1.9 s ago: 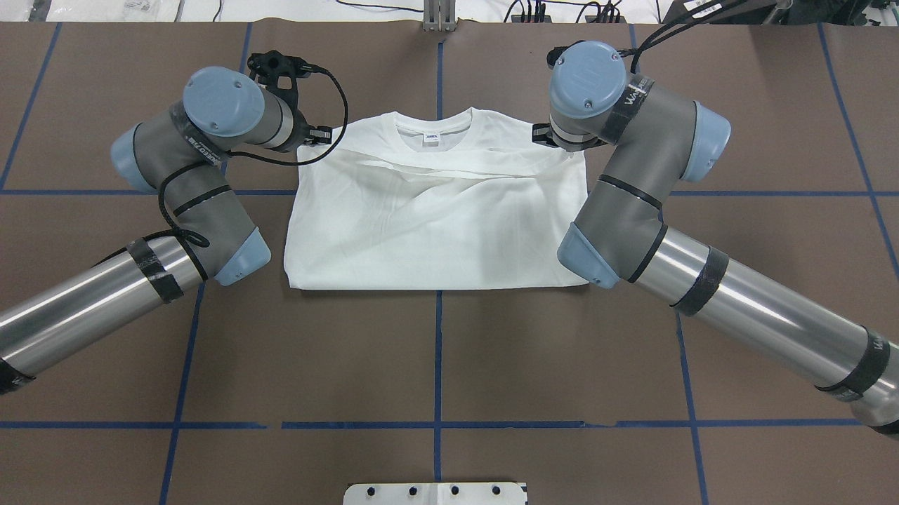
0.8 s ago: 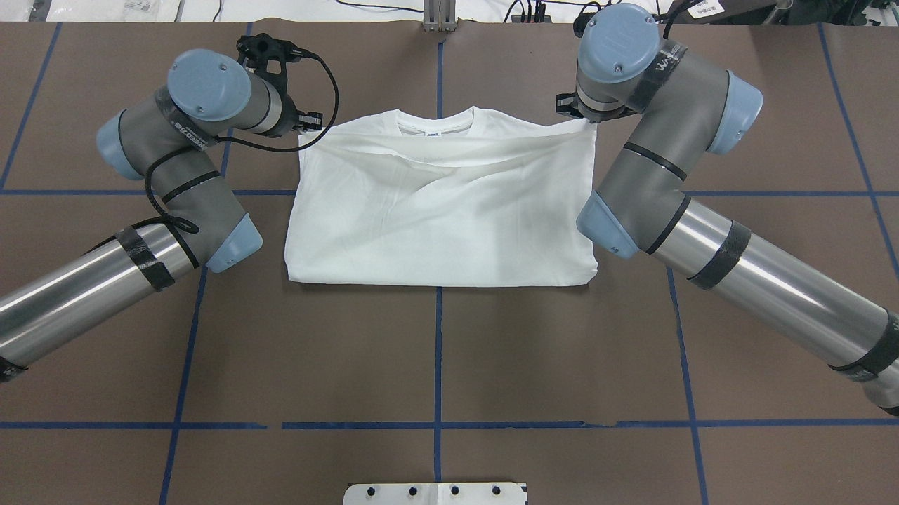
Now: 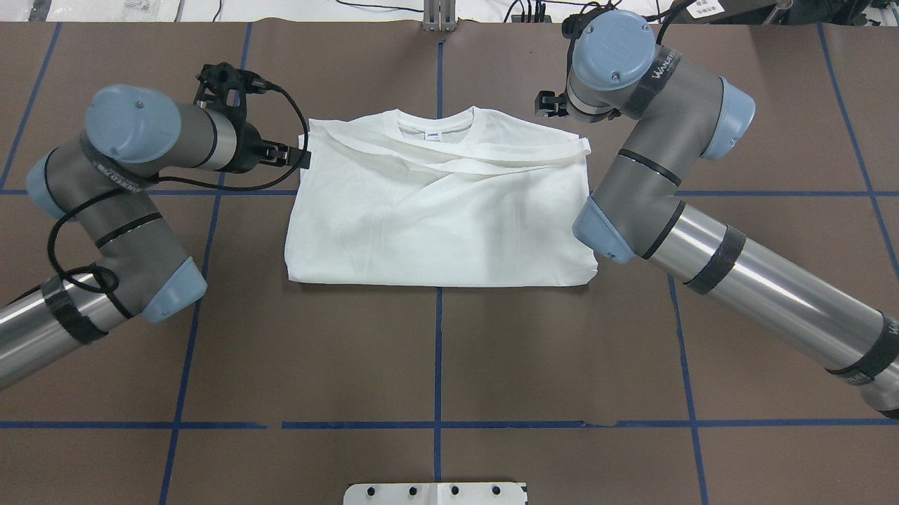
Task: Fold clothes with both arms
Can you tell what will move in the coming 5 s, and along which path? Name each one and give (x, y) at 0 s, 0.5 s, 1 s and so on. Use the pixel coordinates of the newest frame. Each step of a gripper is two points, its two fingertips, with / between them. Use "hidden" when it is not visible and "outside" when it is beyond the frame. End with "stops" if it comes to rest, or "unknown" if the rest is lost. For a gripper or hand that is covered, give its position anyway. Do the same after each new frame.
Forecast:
white t-shirt: (440, 203) (440, 203) (441, 203) (442, 203) (436, 205) (394, 201) (356, 180) (341, 167) stops
robot's left gripper: (261, 154)/(308, 164) (275, 222)/(320, 232) (280, 248)/(324, 258) (300, 266)/(326, 271) (306, 270)/(307, 270) (235, 194)/(235, 194) (218, 94)/(219, 95) (227, 54)/(235, 57) (208, 49)/(247, 63) (199, 53)/(244, 70) (198, 55)/(243, 72)
robot's right gripper: (553, 115)/(606, 114) (549, 117)/(602, 116) (548, 120)/(601, 119) (547, 122)/(600, 121) (547, 122)/(599, 120) (543, 123)/(595, 122) (525, 123)/(576, 122) (500, 131)/(552, 134) (450, 143)/(499, 153) (421, 175)/(458, 185) (428, 195)/(456, 202)

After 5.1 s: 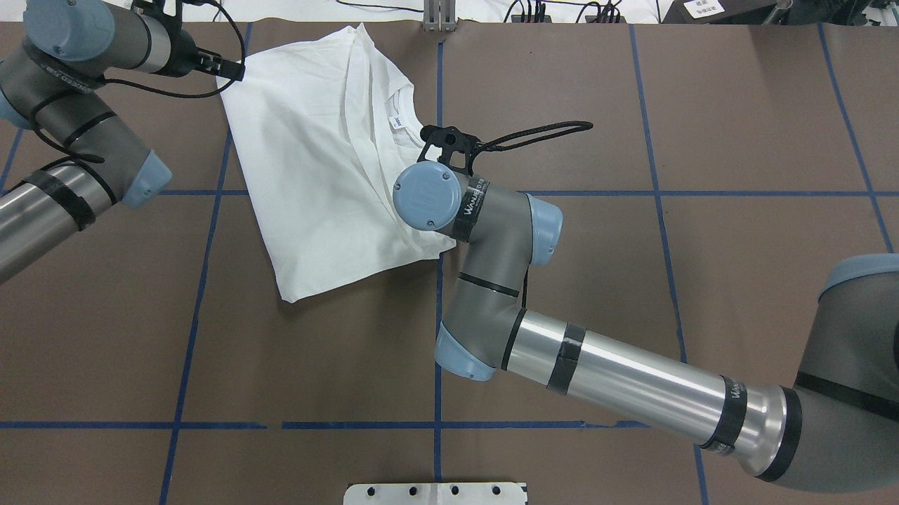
white t-shirt: (339, 164) (339, 164) (339, 164) (339, 164) (339, 164) (341, 166) (372, 188) (395, 209) (396, 219) stops
robot's right gripper: (429, 196)/(456, 203) (432, 203)/(457, 209) (433, 207)/(458, 212) (434, 209)/(455, 213) (439, 211)/(445, 213) (441, 209)/(442, 209) (486, 220)/(487, 221) (476, 275)/(477, 276) (464, 300)/(465, 300) (457, 275)/(481, 277) (415, 206)/(469, 209)

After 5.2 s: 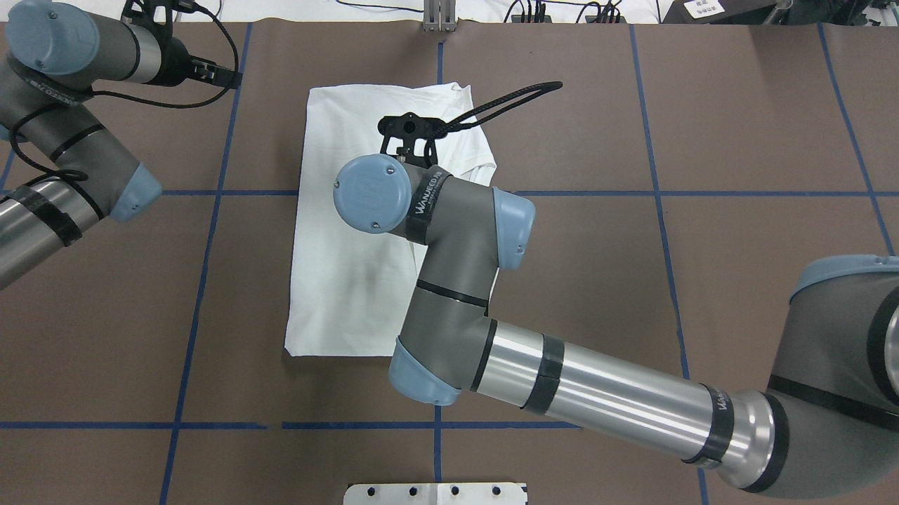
robot's right gripper: (405, 195)/(457, 197) (404, 199)/(449, 198) (397, 222)/(444, 218) (410, 236)/(456, 225) (428, 242)/(472, 227) (495, 257)/(540, 237) (530, 238)/(579, 217) (459, 187)/(511, 180) (423, 168)/(468, 171) (432, 169)/(454, 170) (444, 172)/(444, 172)

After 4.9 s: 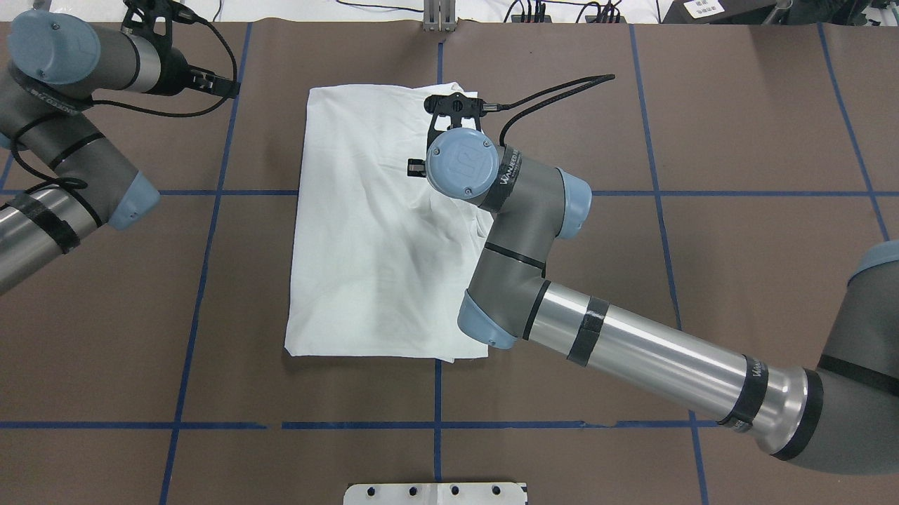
robot's left gripper: (193, 72)/(238, 88) (194, 72)/(238, 89) (195, 72)/(239, 89) (194, 73)/(239, 89) (205, 79)/(249, 95) (211, 161)/(252, 172) (240, 270)/(283, 274) (274, 317)/(321, 319) (281, 332)/(328, 332) (283, 336)/(327, 337) (294, 337)/(324, 337)
robot's right gripper: (443, 172)/(444, 172) (453, 176)/(453, 176) (473, 182)/(474, 182) (462, 180)/(484, 180) (461, 182)/(510, 182) (511, 243)/(563, 245) (512, 307)/(569, 313) (496, 325)/(553, 331) stops

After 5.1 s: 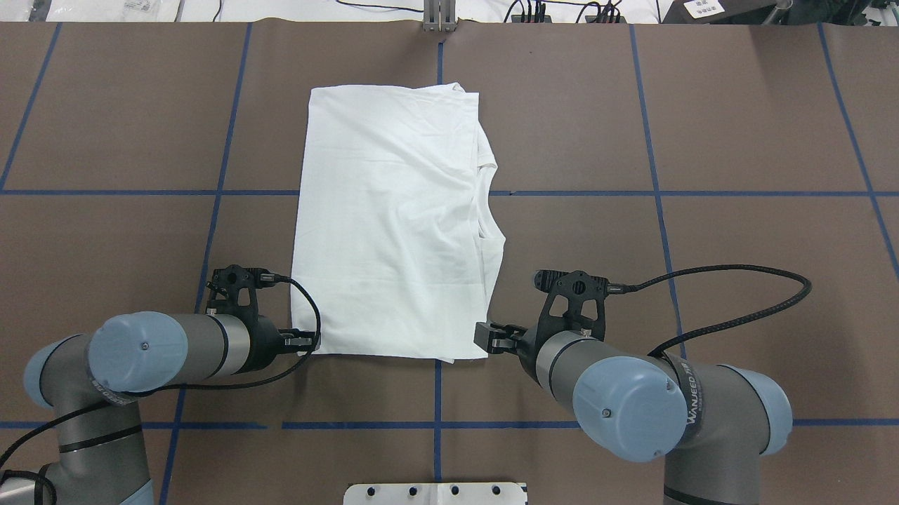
white t-shirt: (396, 223) (396, 223) (398, 223) (398, 223) (398, 223) (398, 223) (398, 223) (398, 223) (398, 223) (399, 227) (400, 247)
robot's left gripper: (296, 337)/(323, 338) (313, 339)/(314, 339) (316, 338)/(317, 339) (317, 338)/(318, 338) (318, 337)/(319, 338) (317, 337)/(318, 337) (317, 337)/(318, 337) (318, 337)/(318, 337) (319, 337)/(320, 337) (322, 337)/(323, 337) (322, 348)/(323, 348)
robot's right gripper: (489, 327)/(546, 333) (490, 328)/(546, 335) (473, 322)/(524, 344) (459, 321)/(502, 349) (442, 324)/(482, 354) (440, 334)/(479, 362) (435, 335)/(471, 362) (434, 336)/(461, 358) (444, 344)/(447, 347) (446, 341)/(447, 342) (465, 340)/(467, 341)

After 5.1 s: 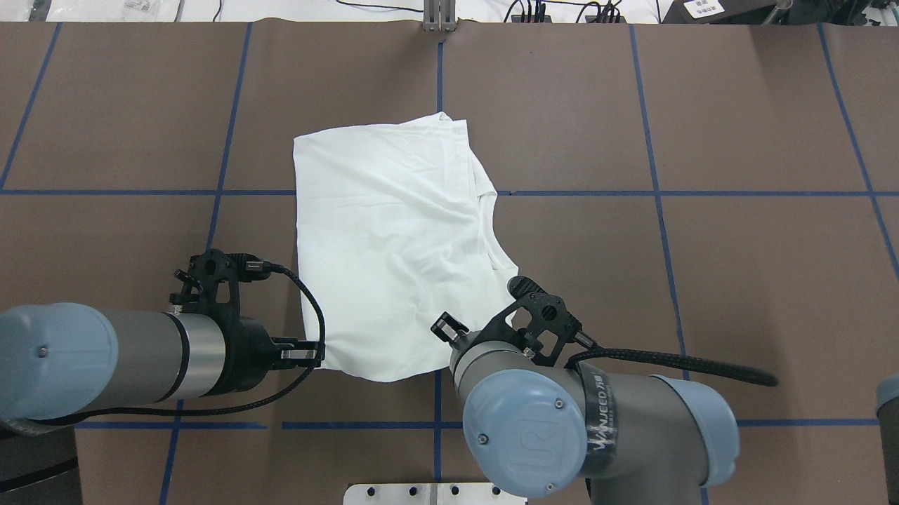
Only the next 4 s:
white t-shirt: (400, 250) (399, 265) (397, 277) (395, 253) (392, 235) (391, 229) (390, 223) stops
robot's left gripper: (322, 349)/(323, 349) (315, 366)/(316, 366) (322, 339)/(323, 339) (311, 236)/(312, 236) (301, 169)/(302, 169) (308, 164)/(309, 165) (305, 160)/(313, 161) (247, 120)/(295, 132) (220, 117)/(266, 133)
robot's right gripper: (468, 340)/(470, 342) (489, 346)/(491, 348) (467, 313)/(469, 314) (452, 223)/(454, 224) (418, 162)/(420, 164) (419, 156)/(421, 158) (417, 157)/(424, 161) (392, 147)/(435, 171) (403, 151)/(446, 173)

